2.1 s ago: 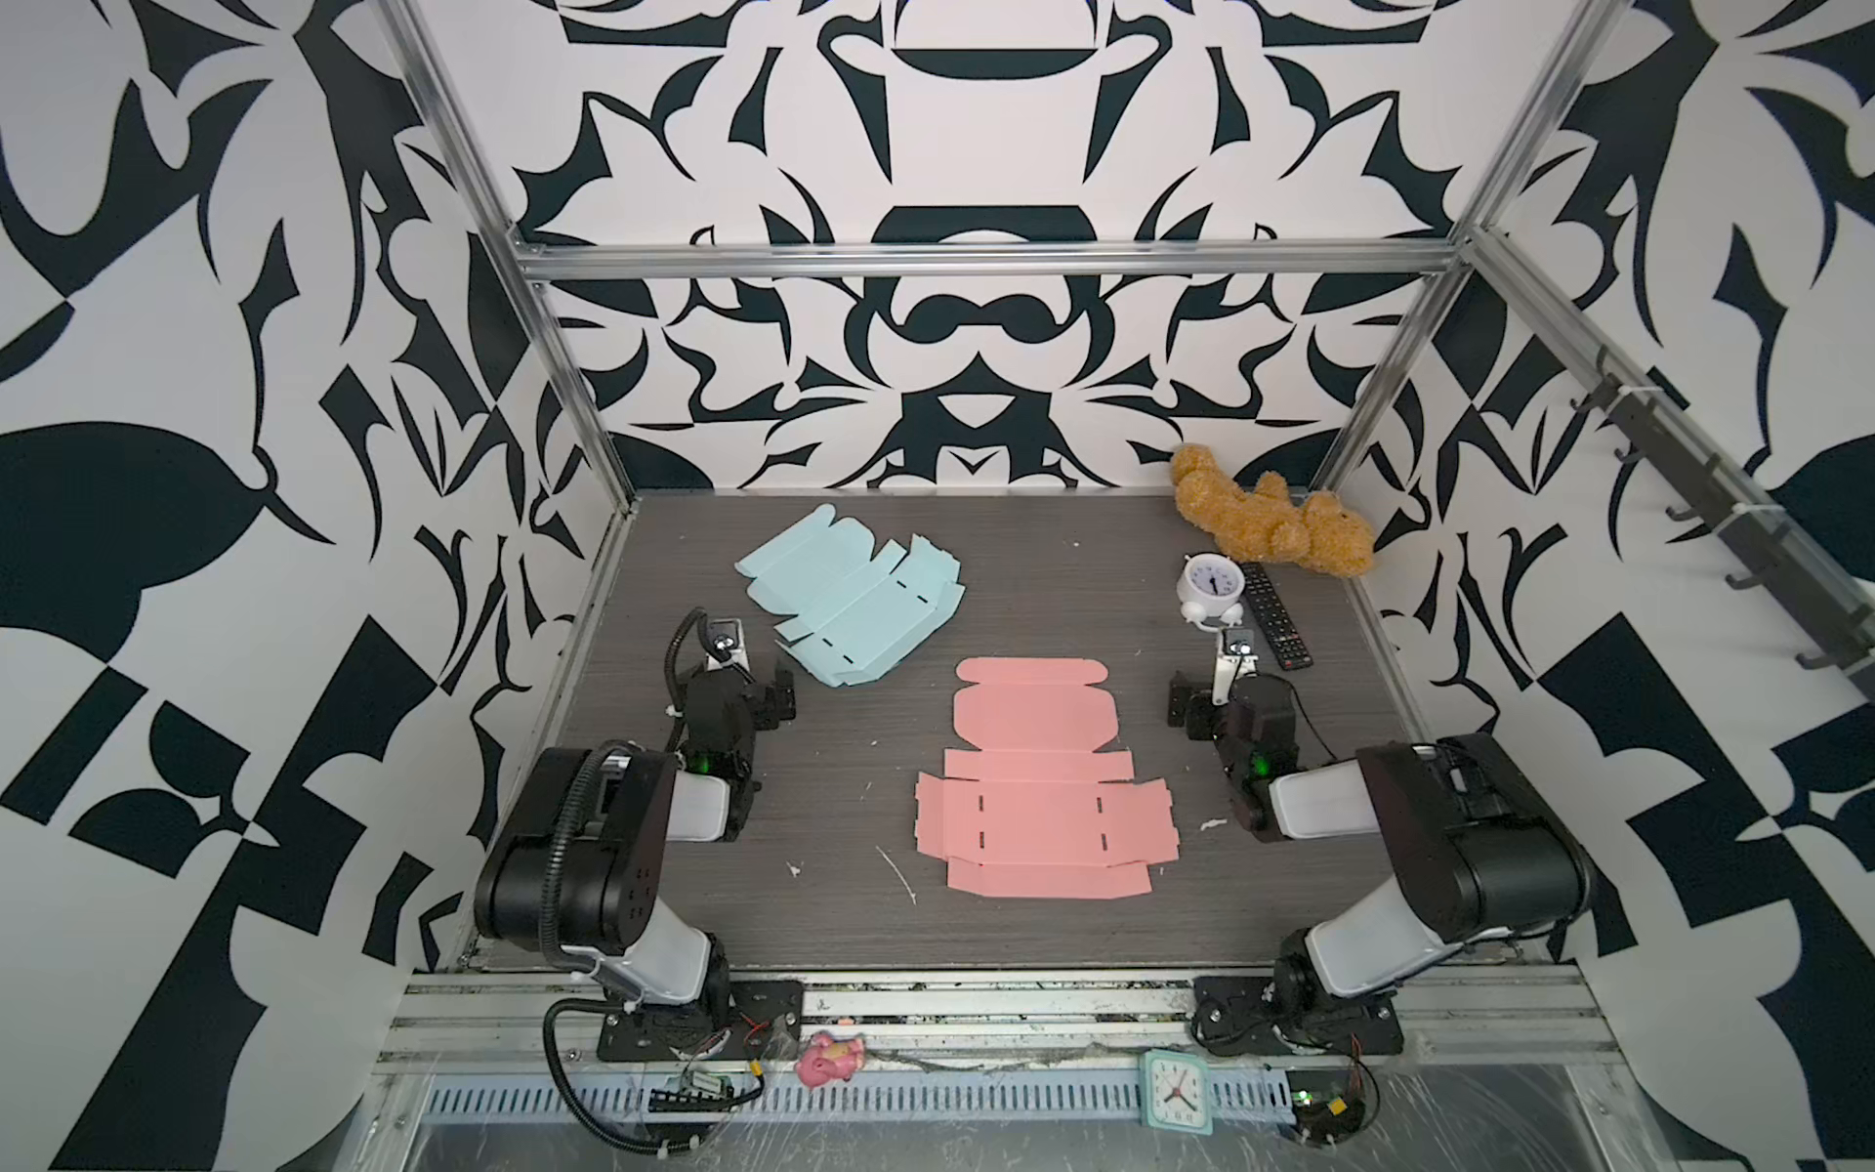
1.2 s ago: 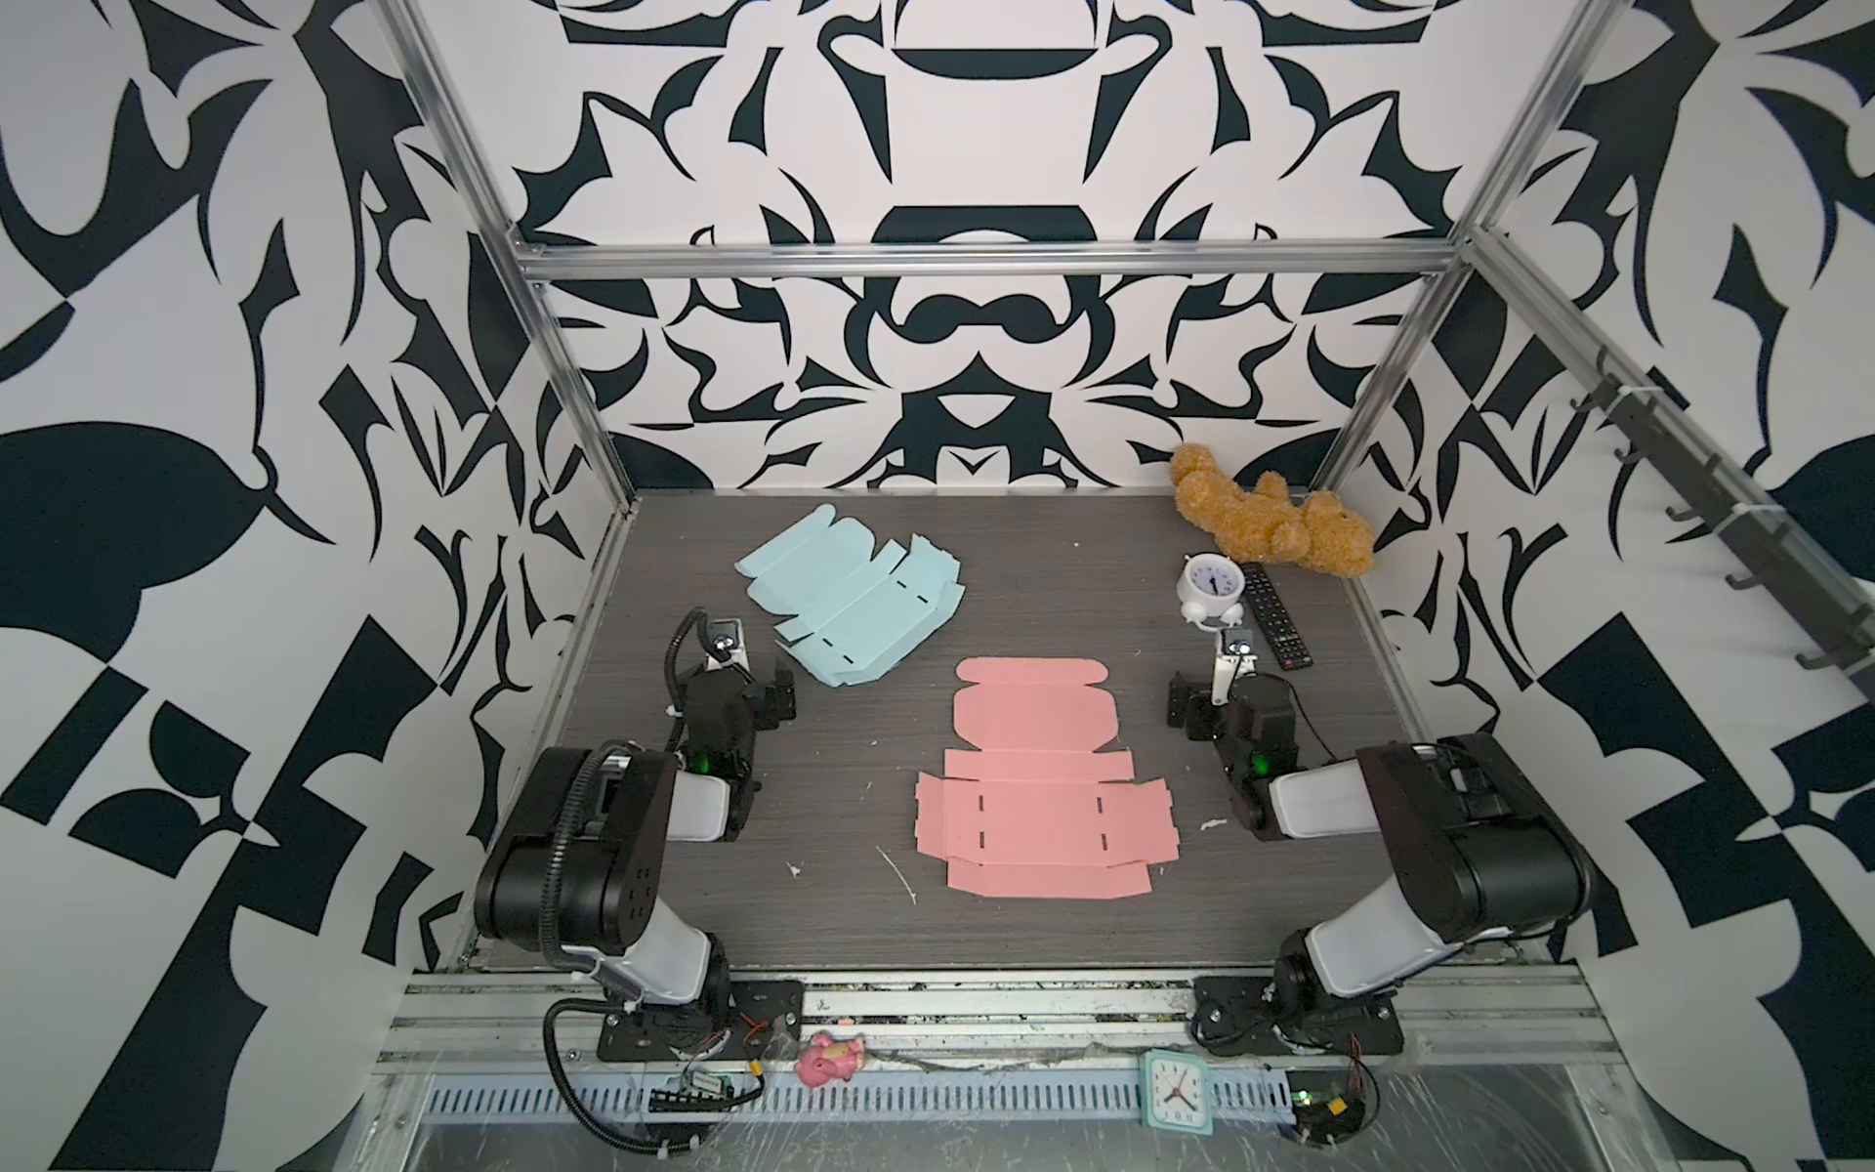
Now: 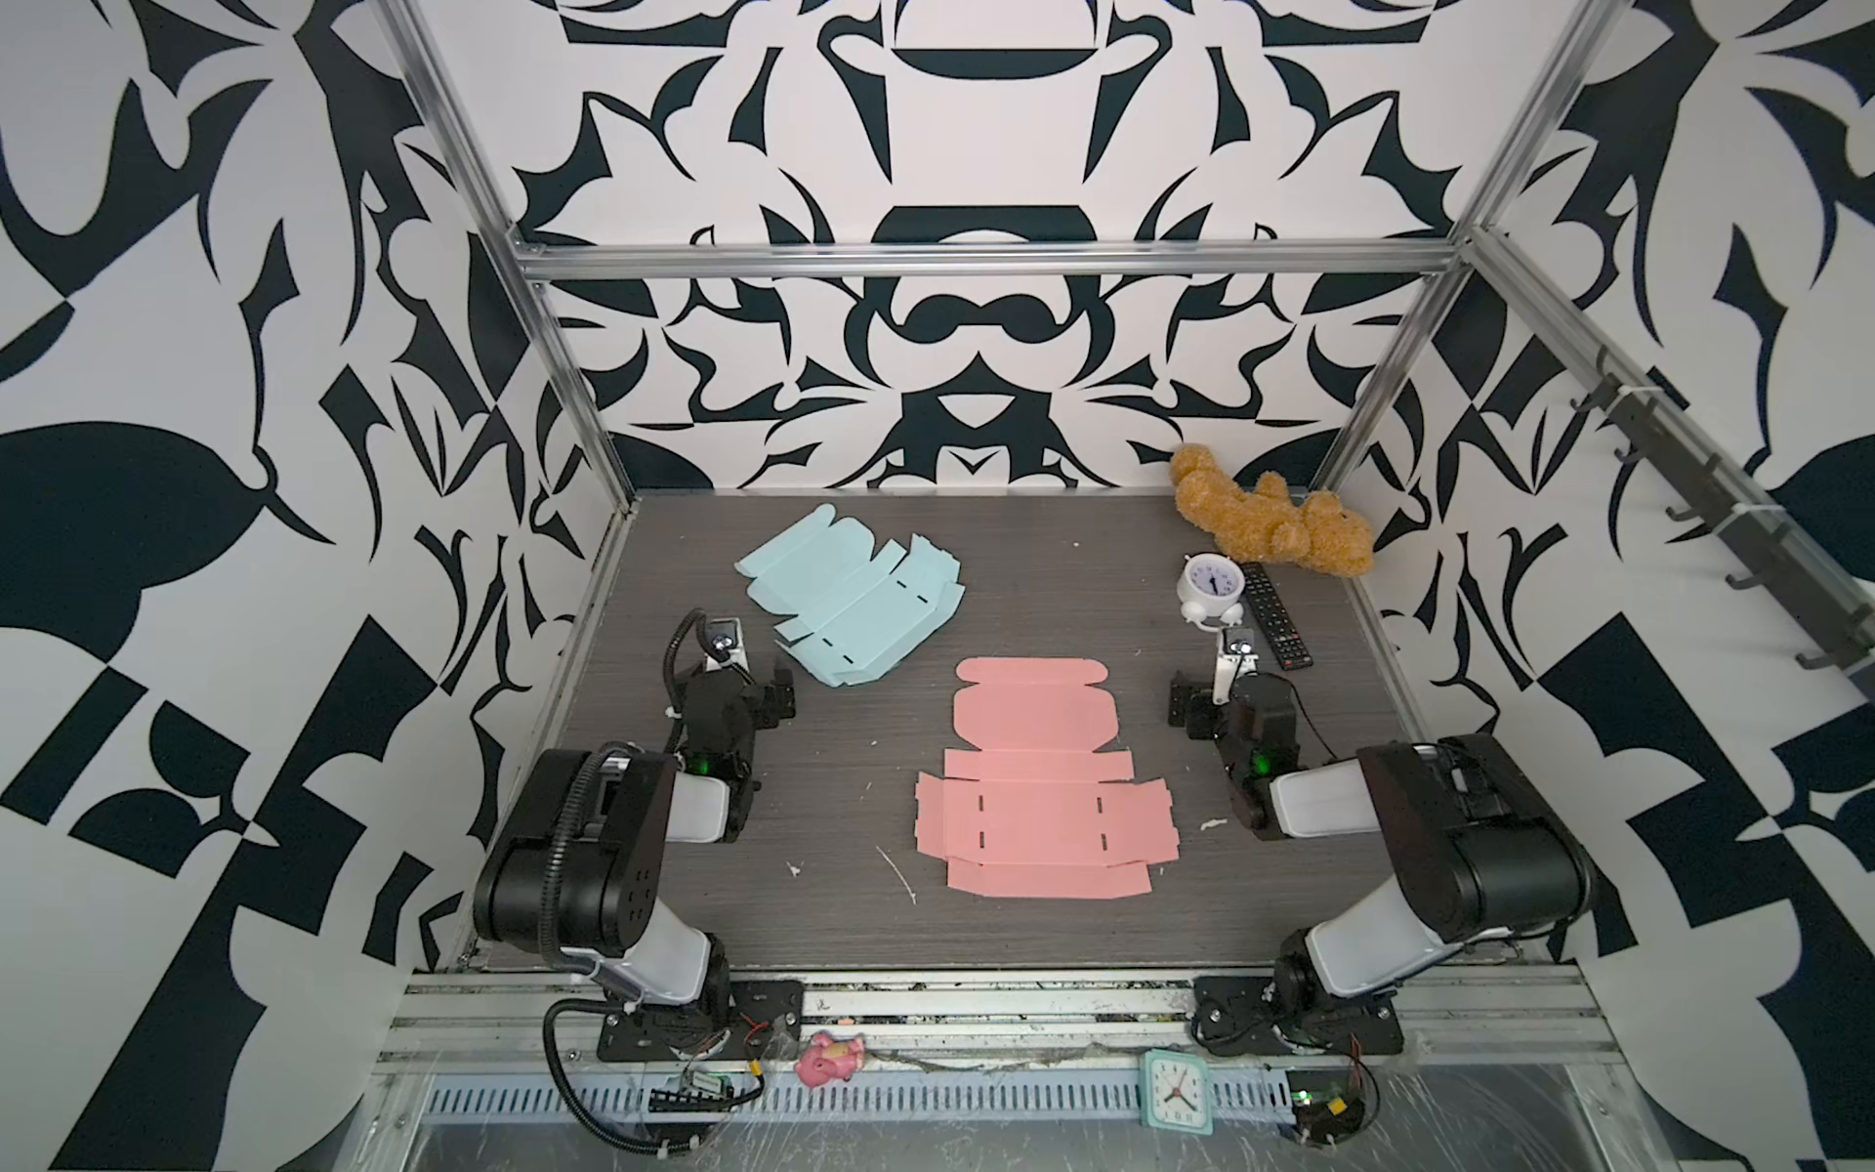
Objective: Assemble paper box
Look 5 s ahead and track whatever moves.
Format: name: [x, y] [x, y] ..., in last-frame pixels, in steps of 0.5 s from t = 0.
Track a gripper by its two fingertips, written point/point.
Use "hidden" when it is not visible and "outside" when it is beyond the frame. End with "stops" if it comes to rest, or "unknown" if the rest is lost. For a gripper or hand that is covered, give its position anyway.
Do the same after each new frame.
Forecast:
pink paper box blank: [1043, 782] [1043, 782] [1043, 782] [1043, 782] [1043, 782] [1043, 782] [1039, 779] [1018, 764] [1000, 750] [1010, 750] [1020, 749]
left gripper: [785, 671]/[703, 671] [776, 656]/[685, 659] [855, 694]/[803, 716] [922, 730]/[904, 766] [942, 761]/[934, 793] [936, 797]/[933, 825] [928, 809]/[925, 830] [928, 815]/[925, 834] [940, 831]/[940, 848] [966, 851]/[966, 868] [992, 864]/[992, 881]
right gripper: [1178, 680]/[1254, 680] [1178, 659]/[1260, 659] [1106, 695]/[1152, 718] [1043, 732]/[1062, 774] [1020, 769]/[1044, 810] [1024, 775]/[1051, 816] [1034, 768]/[1064, 813] [1051, 779]/[1083, 826] [1072, 815]/[1106, 857] [1089, 797]/[1118, 834] [1106, 763]/[1134, 797]

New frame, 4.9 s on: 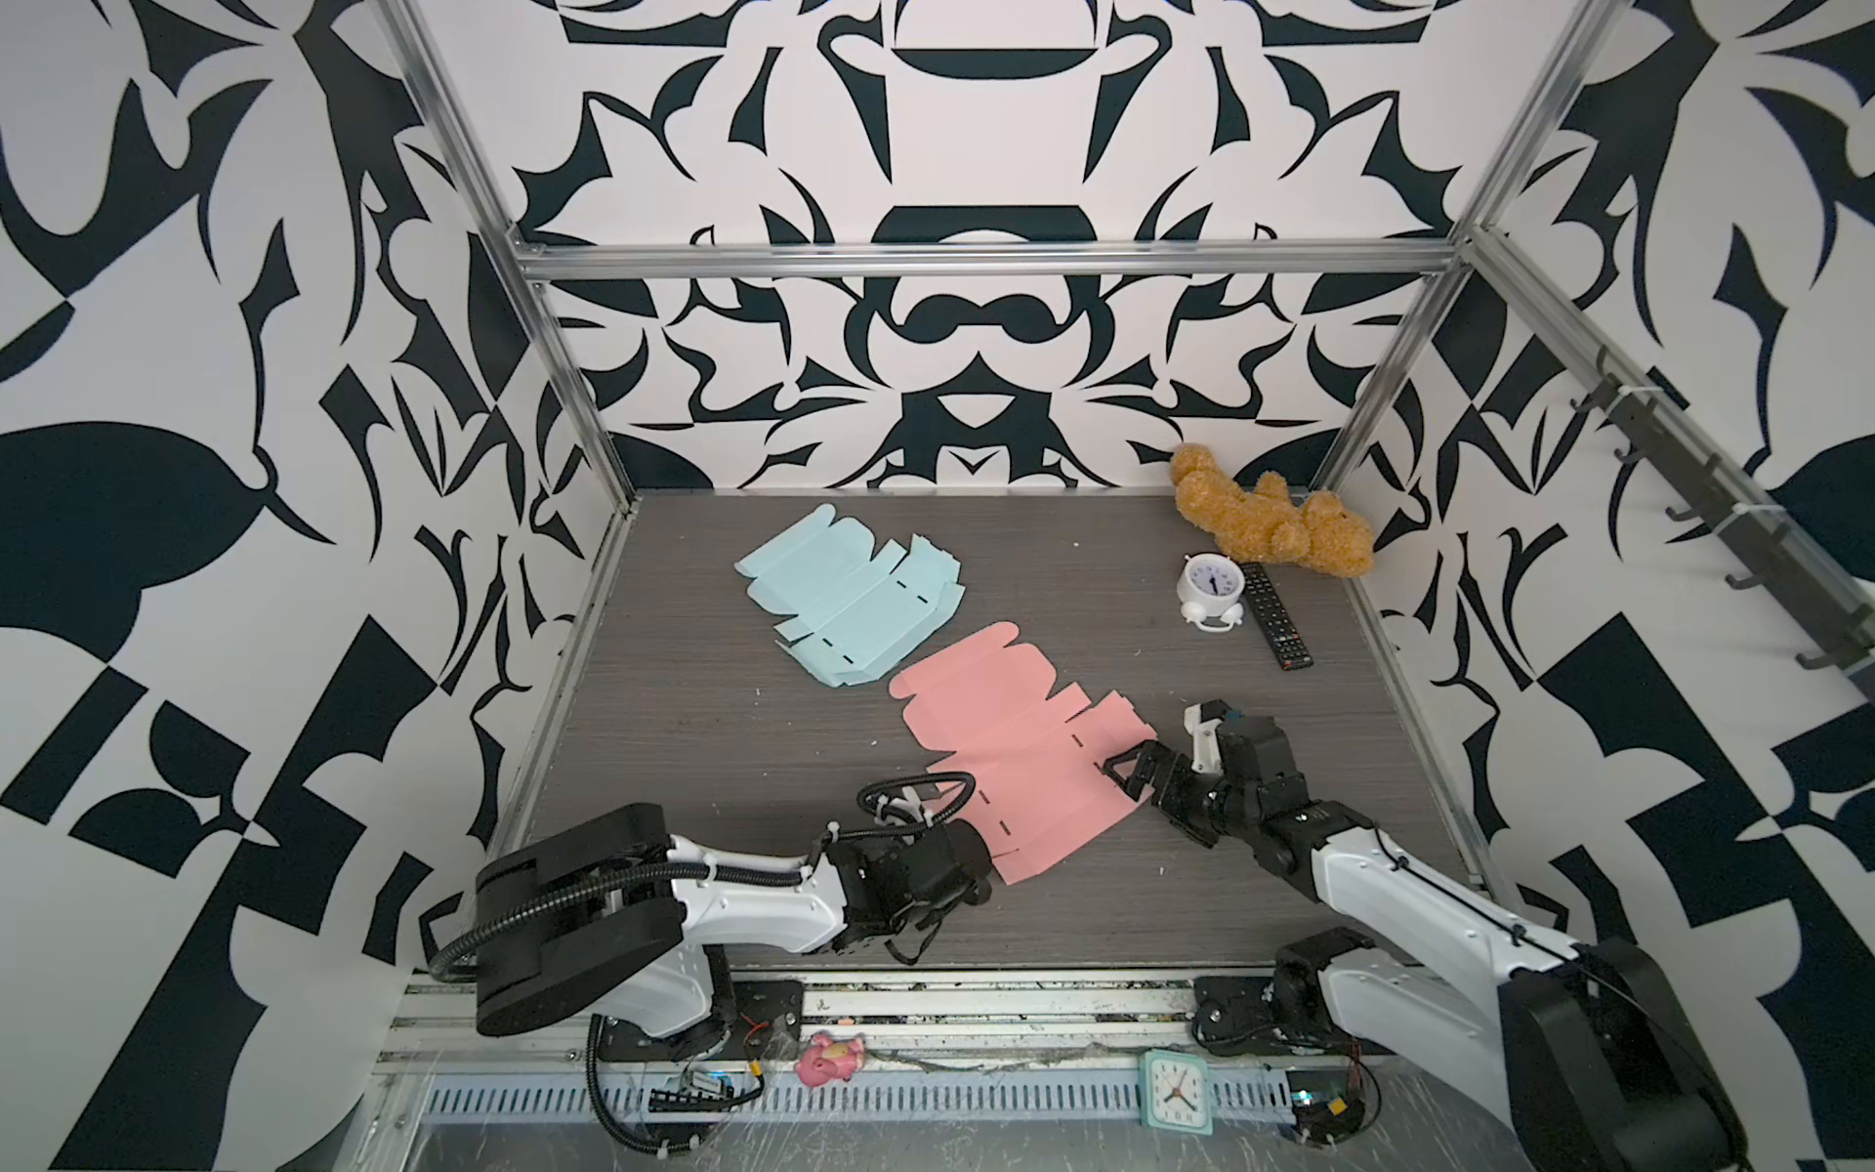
pink paper box blank: [1019, 750] [1022, 747] [1022, 747] [1041, 728] [1034, 729] [1010, 744] [986, 758] [955, 778] stops
left gripper: [987, 864]/[987, 882] [1011, 861]/[1011, 879] [1034, 870]/[1034, 894] [984, 839]/[978, 871] [947, 806]/[939, 838] [918, 774]/[913, 798] [890, 741]/[887, 759] [885, 765]/[880, 782] [880, 778]/[874, 795] [881, 803]/[875, 827] [894, 831]/[888, 858]
right gripper: [1105, 762]/[1134, 797] [1113, 768]/[1137, 797] [1128, 776]/[1143, 797] [1140, 774]/[1149, 795] [1133, 768]/[1140, 791] [1112, 759]/[1122, 785] [1091, 751]/[1103, 780] [1049, 728]/[1060, 753] [1056, 717]/[1068, 745] [1065, 769]/[1075, 796] [1058, 786]/[1069, 811]

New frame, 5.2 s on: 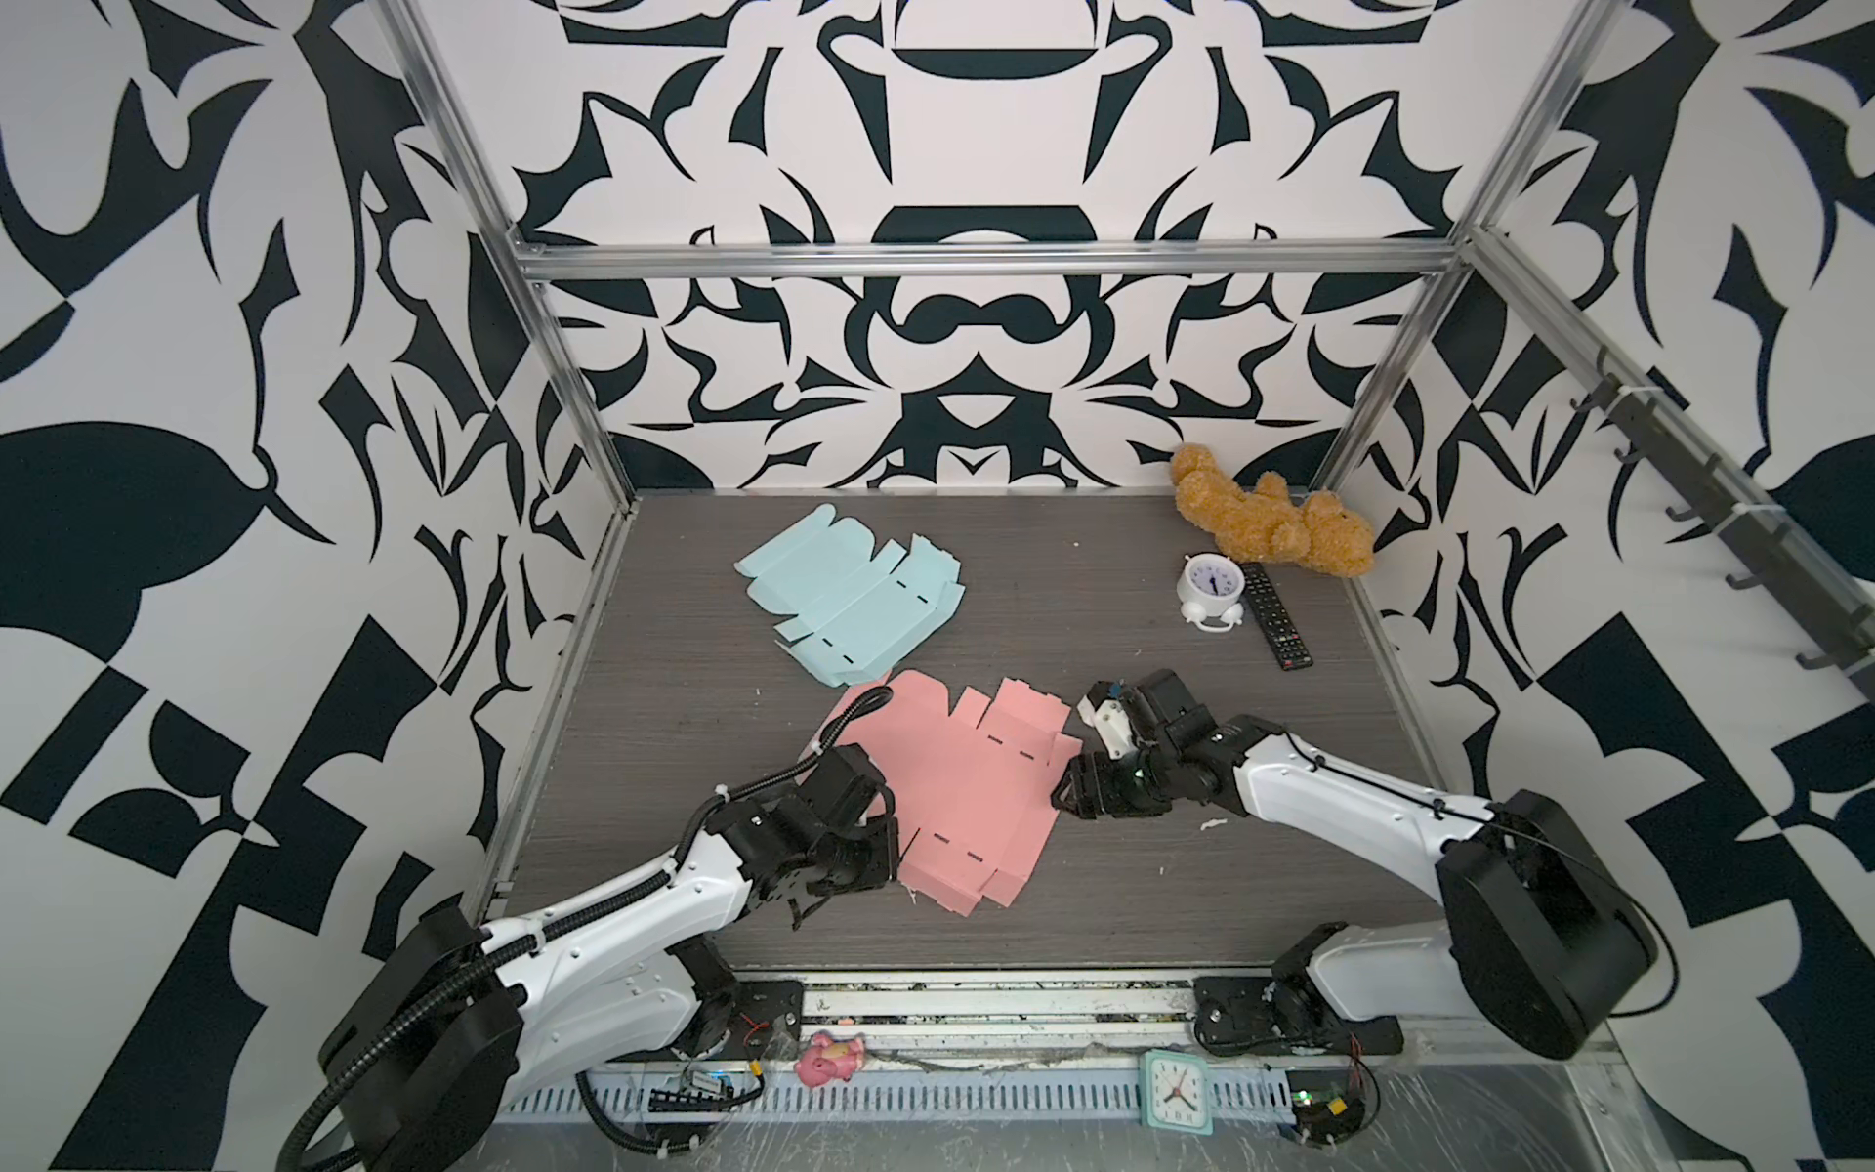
left gripper: [899, 841]/[894, 867] [921, 866]/[916, 892] [930, 854]/[923, 880] [938, 839]/[930, 865] [944, 819]/[935, 843] [947, 802]/[938, 819] stops

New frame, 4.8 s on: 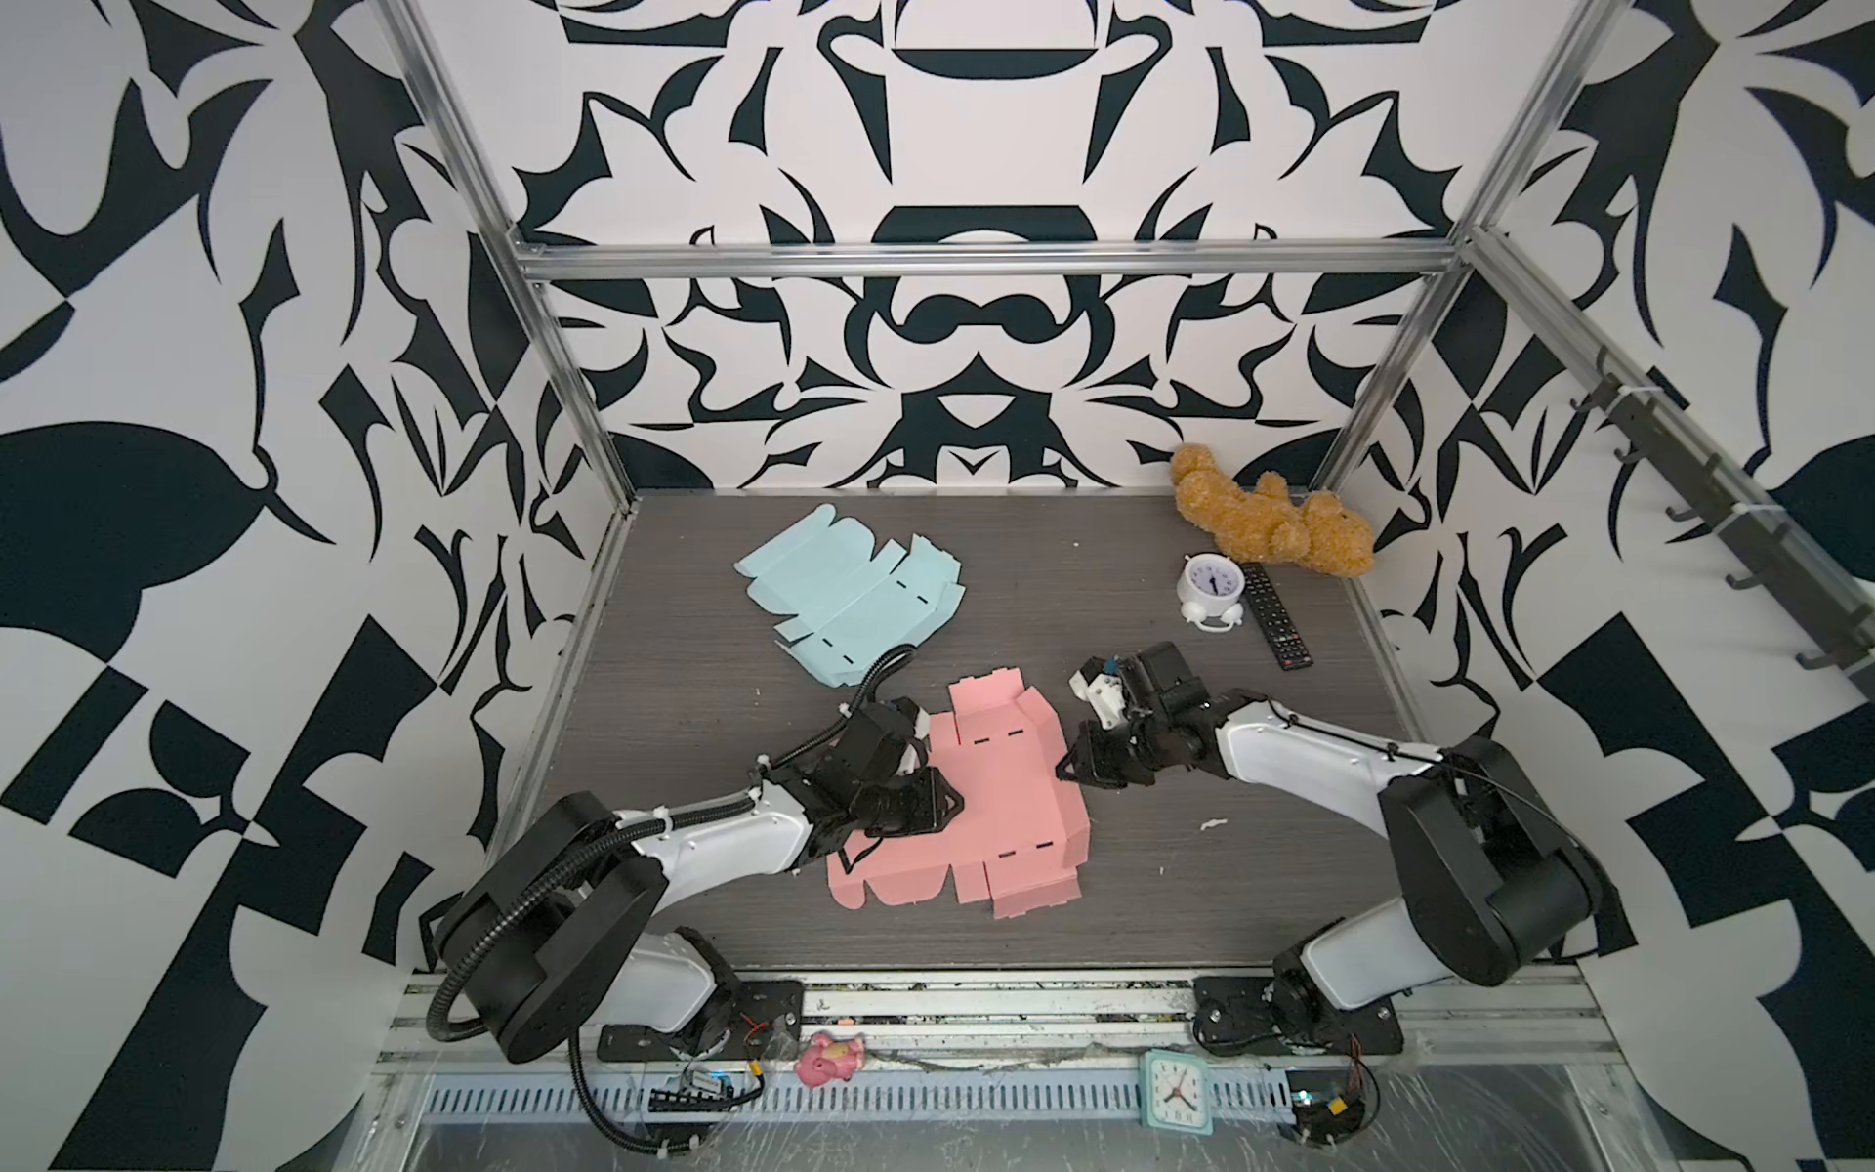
pink paper box blank: [961, 797] [986, 795] [993, 794] [999, 798] [999, 806] stops
left gripper: [964, 797]/[955, 815] [955, 806]/[946, 824] [952, 809]/[943, 826] [958, 798]/[949, 816] [996, 724]/[987, 742] [1013, 660]/[1007, 678] [1024, 655]/[1017, 673] [1033, 671]/[1024, 689] [1043, 689]/[1031, 706] [1040, 703]/[1028, 721] [976, 703]/[967, 721]
right gripper: [1055, 768]/[1063, 779] [1078, 761]/[1084, 772] [1082, 759]/[1088, 771] [1090, 755]/[1096, 767] [1087, 747]/[1095, 761] stops

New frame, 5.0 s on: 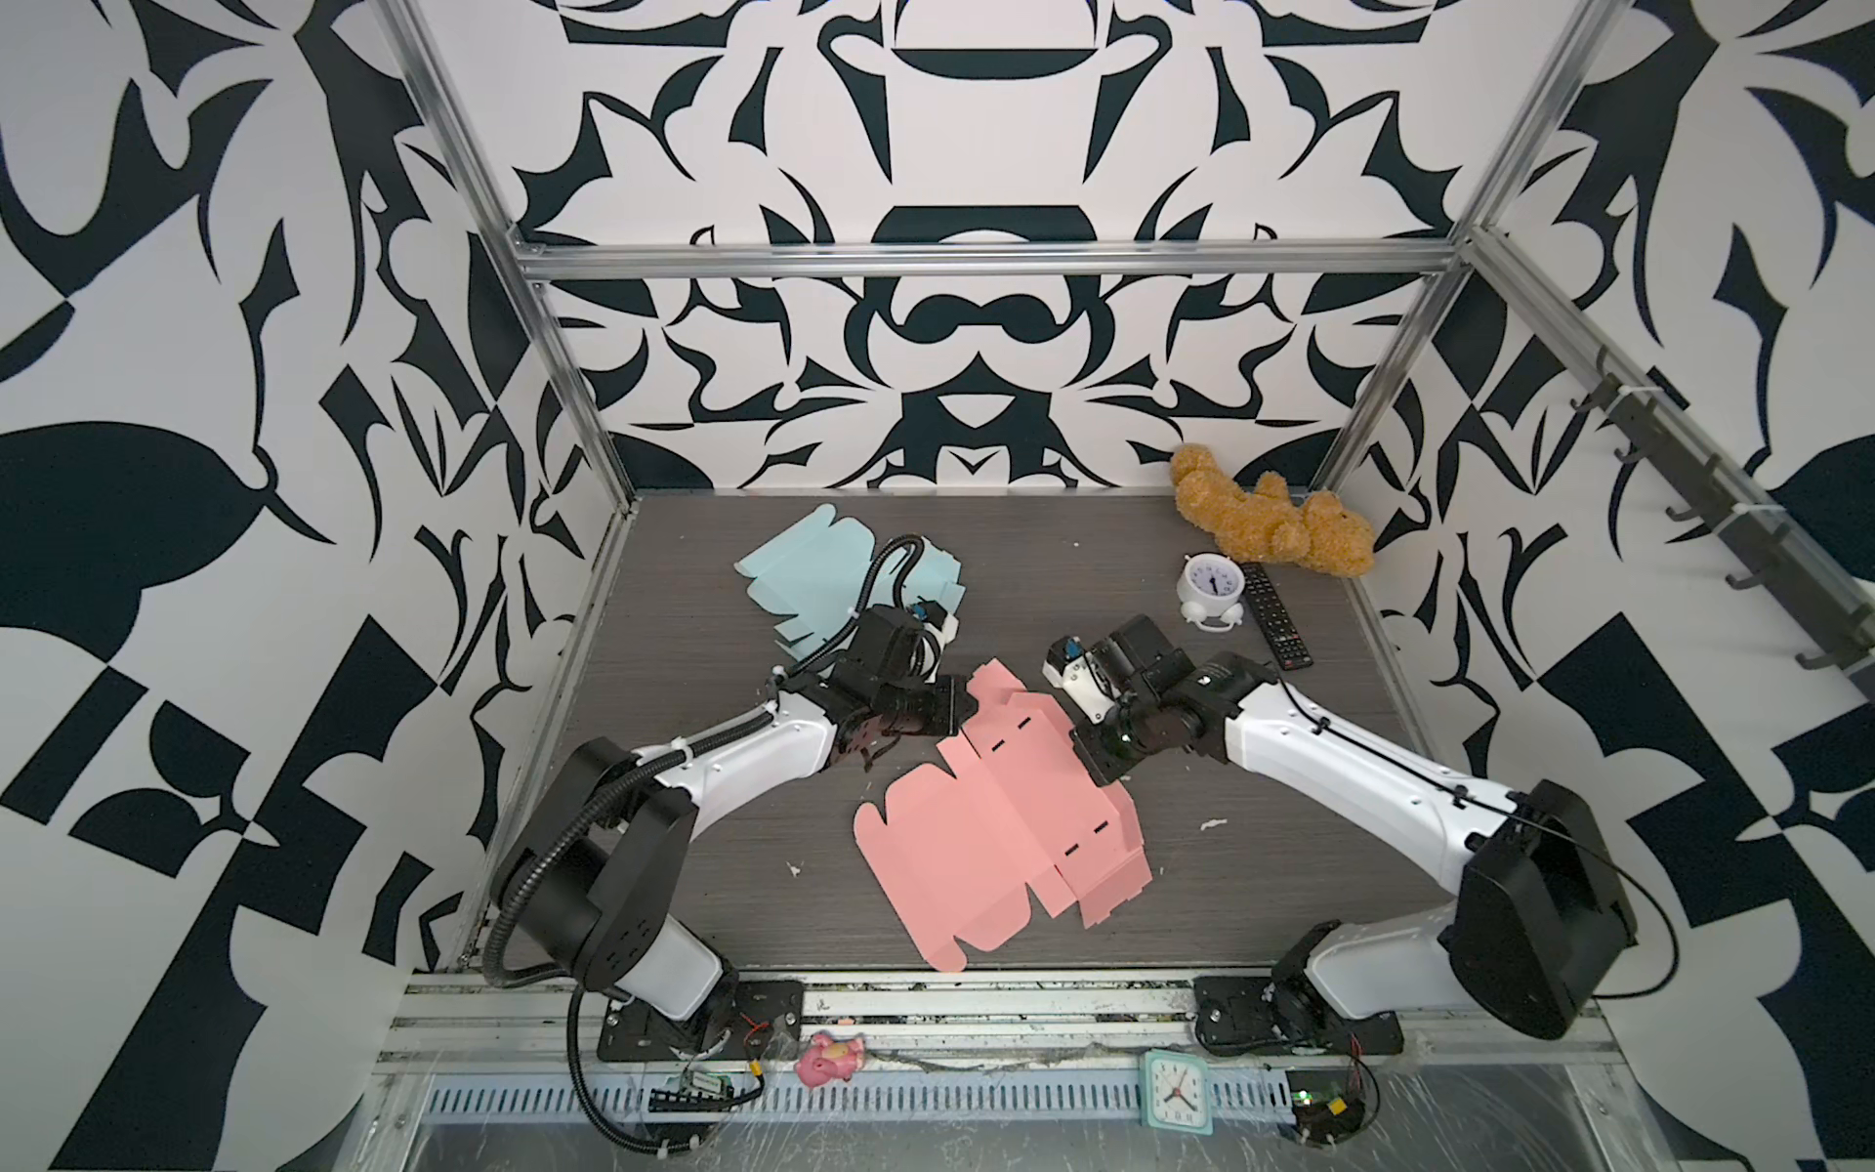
left gripper: [976, 703]/[967, 721] [954, 709]/[947, 729] [948, 715]/[941, 735] [956, 720]/[948, 739] [963, 730]/[955, 747] [971, 747]/[962, 763] [974, 756]/[965, 771] [969, 746]/[961, 763] [960, 735]/[954, 753] [929, 712]/[921, 728] [904, 692]/[895, 707]
right gripper: [1072, 744]/[1084, 759] [1070, 744]/[1082, 759] [1069, 744]/[1080, 758] [1067, 742]/[1079, 757] [1062, 742]/[1074, 757] [1051, 745]/[1062, 760] [1040, 752]/[1052, 766] [1031, 765]/[1042, 778] [1022, 774]/[1035, 785] [1022, 757]/[1038, 765] [1022, 742]/[1039, 748]

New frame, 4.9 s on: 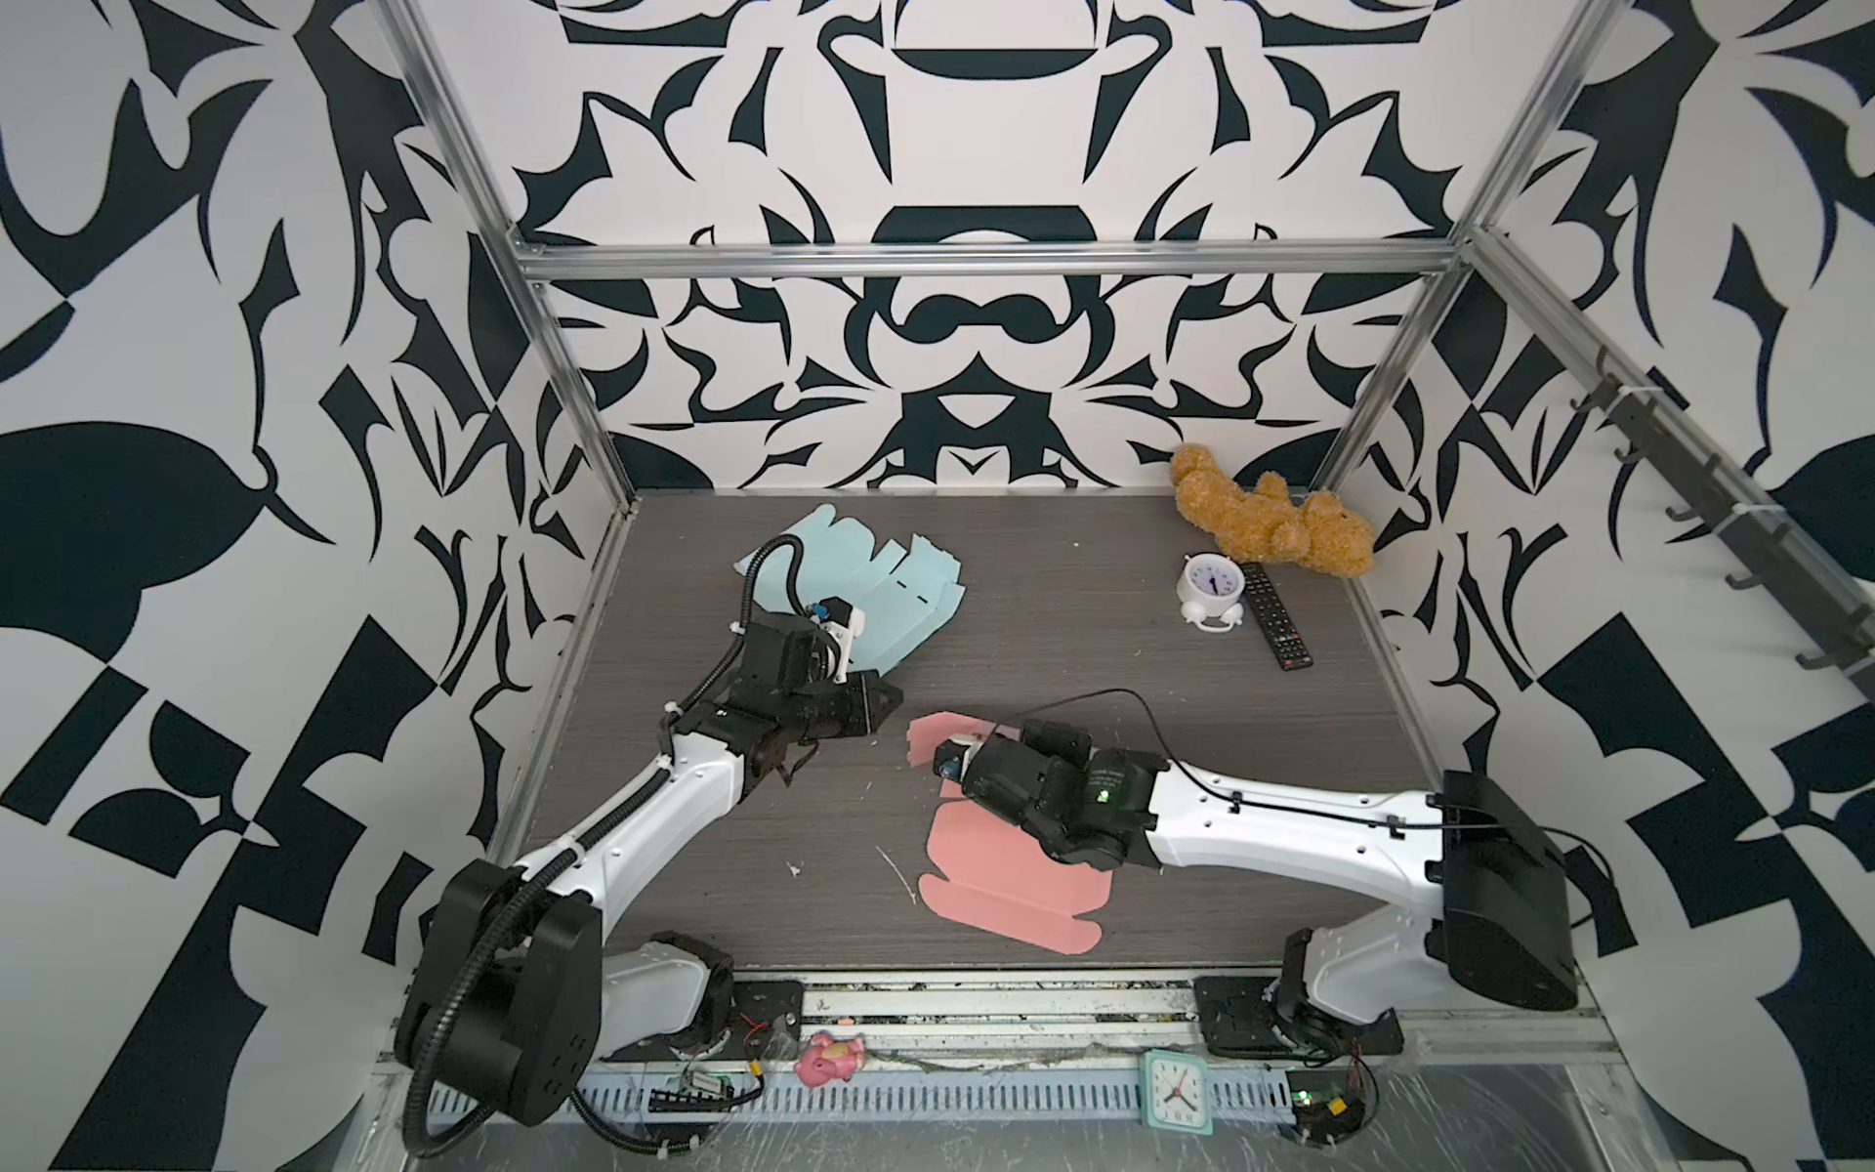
left gripper: [902, 691]/[894, 706] [913, 698]/[905, 713] [919, 721]/[910, 734] [918, 738]/[909, 752] [921, 756]/[912, 768] [929, 781]/[920, 793] [942, 786]/[933, 801] [948, 790]/[940, 806] [954, 793]/[948, 811] stops

